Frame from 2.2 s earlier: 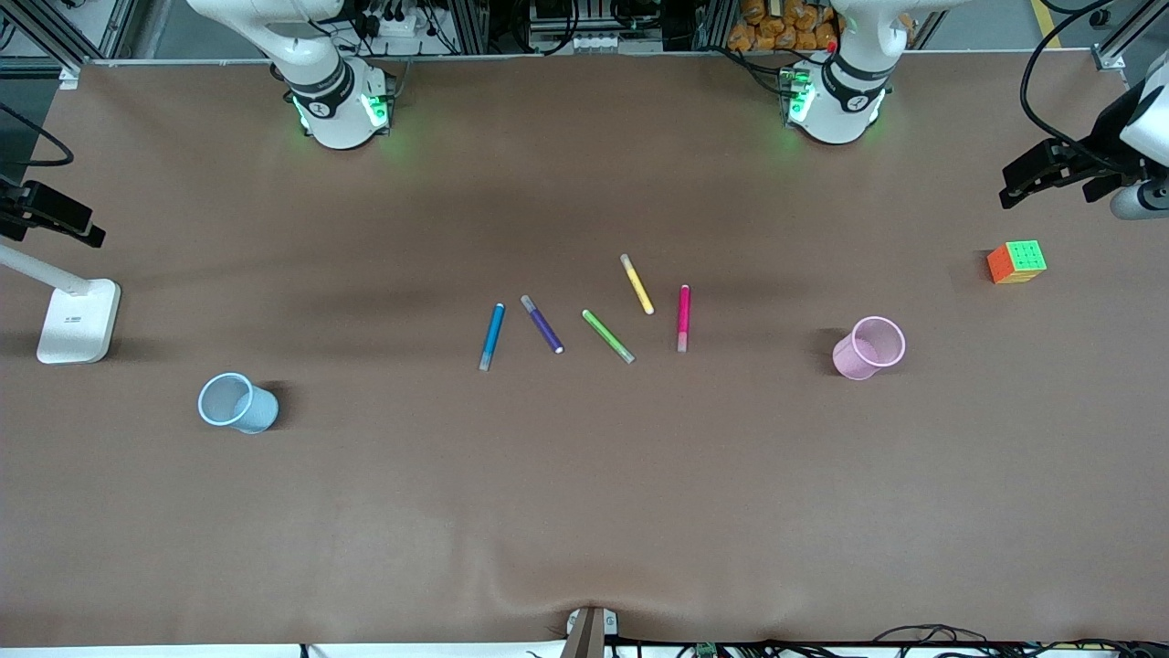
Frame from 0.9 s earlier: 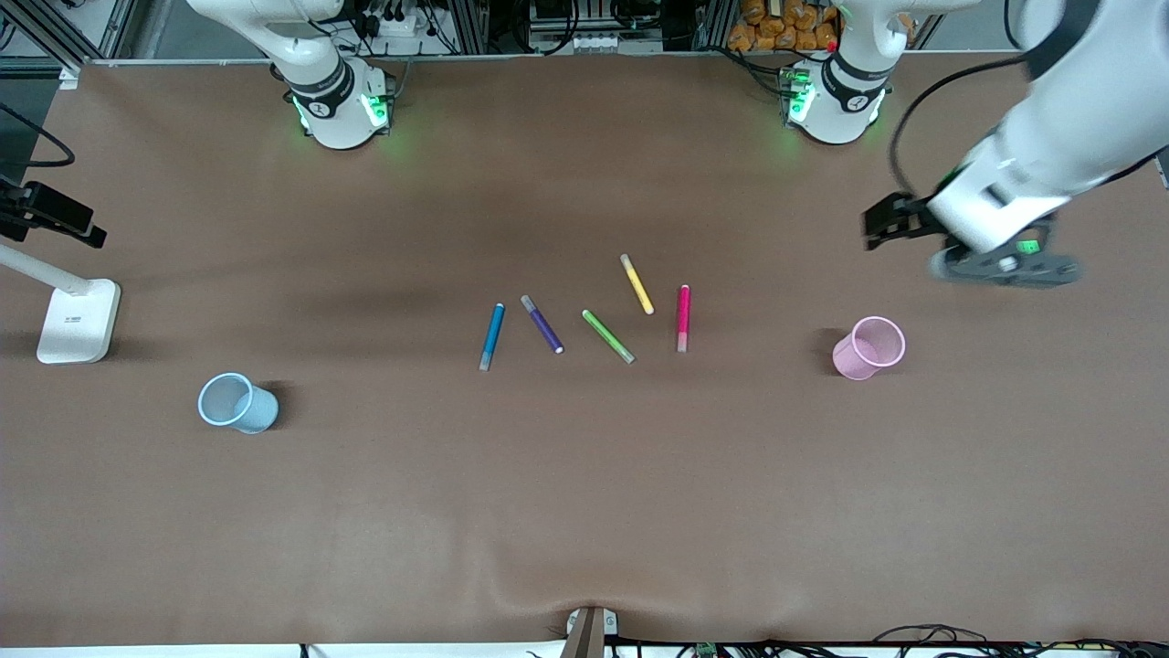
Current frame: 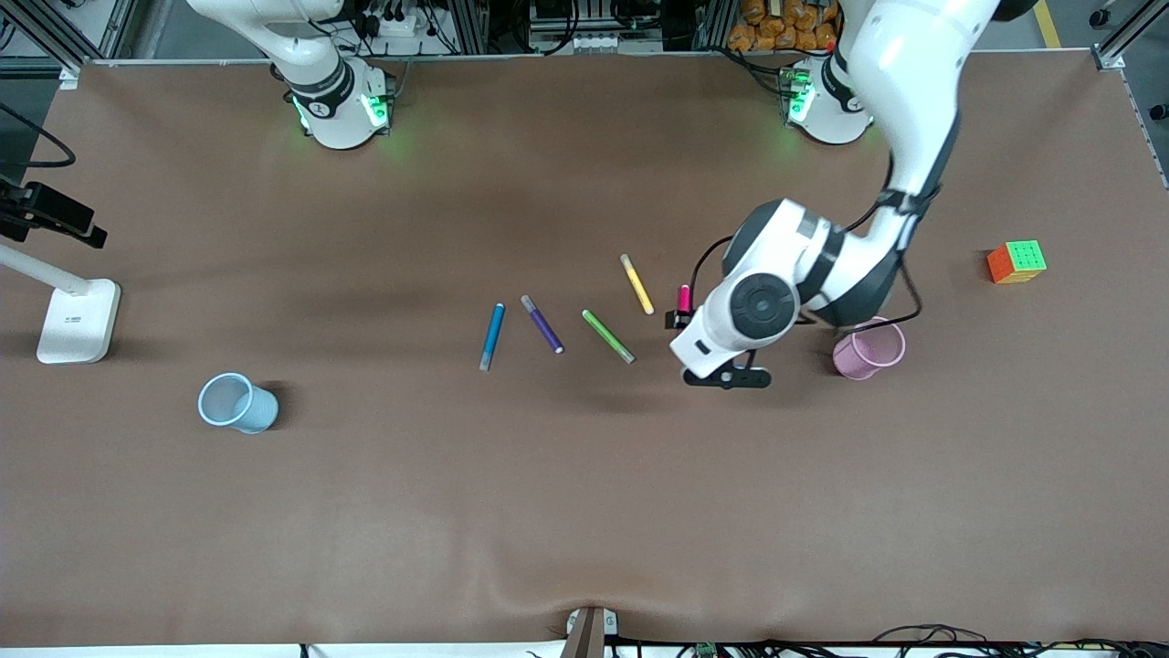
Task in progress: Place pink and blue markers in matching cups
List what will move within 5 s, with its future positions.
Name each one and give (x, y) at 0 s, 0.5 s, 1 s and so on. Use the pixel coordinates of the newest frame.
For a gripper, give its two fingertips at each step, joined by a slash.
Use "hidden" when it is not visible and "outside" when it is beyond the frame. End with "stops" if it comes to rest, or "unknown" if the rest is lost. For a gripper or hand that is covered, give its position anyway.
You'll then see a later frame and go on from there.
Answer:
pink marker: (683, 318) (683, 318) (683, 318) (683, 318) hidden hidden (837, 373) (869, 363) (895, 355) (923, 350) (918, 346)
robot's left gripper: (685, 326)/(738, 327) (685, 330)/(725, 331) (675, 326)/(705, 327) (678, 326)/(691, 327) (684, 347)/(692, 347) (768, 389)/(778, 387) (851, 386)/(862, 383) (872, 370)/(883, 366) (901, 367)/(913, 363) (931, 364)/(943, 359) (932, 359)/(942, 352)
robot's right gripper: (28, 235)/(101, 241) (28, 235)/(101, 241) (28, 235)/(101, 241) (28, 235)/(101, 241) (30, 236)/(102, 241) (89, 253)/(156, 253) (196, 298)/(257, 289) (300, 347)/(356, 333) (348, 369)/(400, 355) (411, 372)/(461, 368) (442, 353)/(492, 356)

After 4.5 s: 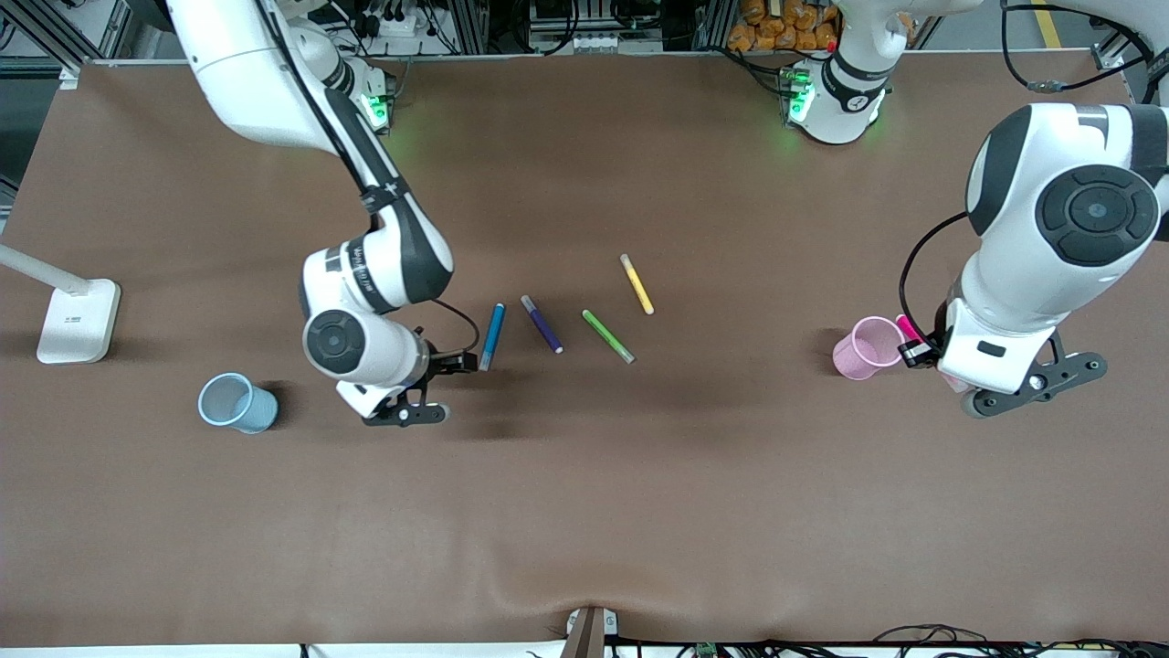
pink marker: (926, 349) (917, 345) (908, 342) (892, 349) hidden hidden hidden hidden hidden hidden hidden
blue marker: (491, 336) (491, 336) (491, 336) (491, 336) (491, 336) (491, 336) (475, 341) (435, 351) (367, 370) (307, 388) (241, 401)
robot's left gripper: (933, 363)/(945, 358) (931, 359)/(941, 352) (924, 355)/(934, 347) (912, 360)/(920, 352) (905, 360)/(910, 351) (908, 352)/(913, 342) (913, 349)/(917, 339) (918, 345)/(921, 335) (908, 345)/(912, 335) (900, 351)/(903, 342) (891, 371)/(903, 335)
robot's right gripper: (415, 370)/(465, 367) (444, 354)/(493, 356) (455, 354)/(501, 355) (456, 354)/(503, 355) (456, 354)/(503, 355) (467, 355)/(495, 357) (477, 357)/(485, 357) (432, 371)/(440, 370) (366, 396)/(376, 393) (305, 407)/(315, 401) (240, 415)/(249, 407)

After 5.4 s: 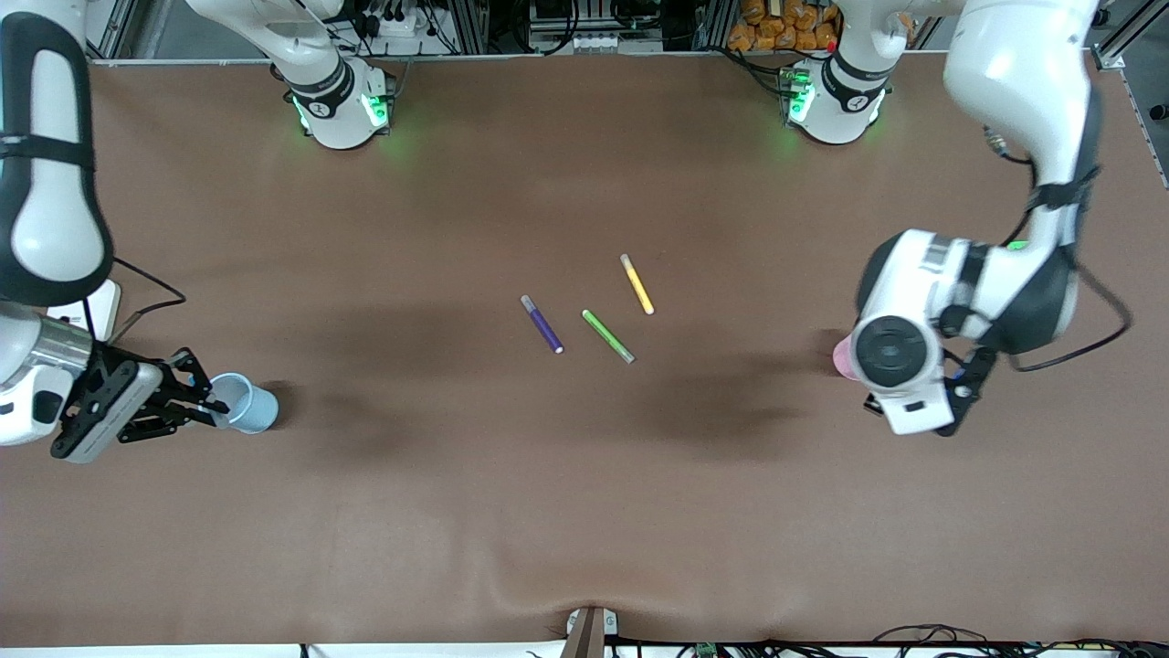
blue marker: (212, 406) (213, 413) (216, 414) (220, 409) (223, 402) (227, 395) (230, 393) (241, 396) stops
robot's left gripper: (889, 392)/(916, 341) (910, 380)/(952, 333) (958, 343)/(1024, 308) (992, 303)/(1072, 282) (1029, 271)/(1109, 260) (1016, 245)/(1096, 242) (1011, 220)/(1091, 215) stops
robot's right gripper: (217, 420)/(225, 411) (219, 426)/(224, 417) (217, 430)/(222, 420) (233, 420)/(236, 410) (231, 408)/(234, 398) (231, 407)/(234, 397) (229, 416)/(236, 388) (190, 445)/(209, 388) (169, 451)/(196, 393) (136, 438)/(180, 385) (122, 401)/(177, 362)

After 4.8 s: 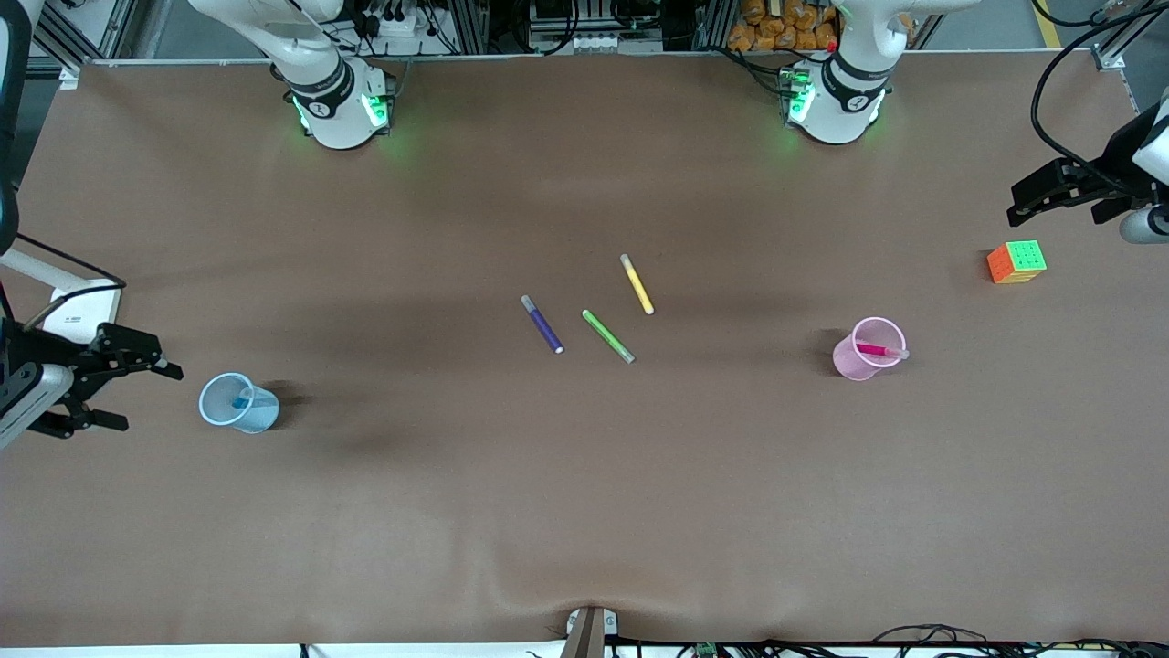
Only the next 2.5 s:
robot's left gripper: (1016, 224)/(1095, 219) (1017, 225)/(1096, 220) (1016, 233)/(1095, 228) (1034, 221)/(1114, 214) (1026, 218)/(1105, 212) (990, 221)/(1067, 219)
robot's right gripper: (128, 422)/(179, 376) (102, 376)/(163, 346) (92, 323)/(158, 310) (83, 287)/(152, 278) (85, 245)/(153, 243) (62, 231)/(133, 233)

